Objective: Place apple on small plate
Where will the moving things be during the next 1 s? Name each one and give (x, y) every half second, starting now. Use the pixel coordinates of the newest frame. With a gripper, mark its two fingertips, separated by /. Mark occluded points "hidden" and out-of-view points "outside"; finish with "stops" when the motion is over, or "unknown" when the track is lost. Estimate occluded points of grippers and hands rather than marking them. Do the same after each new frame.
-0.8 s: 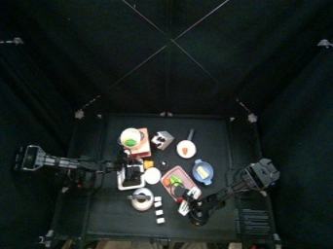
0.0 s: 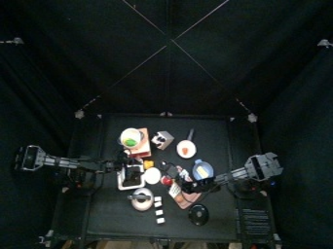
red apple: (166, 180) (155, 175) (154, 173)
right gripper: (164, 184)/(169, 176) (152, 178)/(157, 171) (151, 176)/(156, 169)

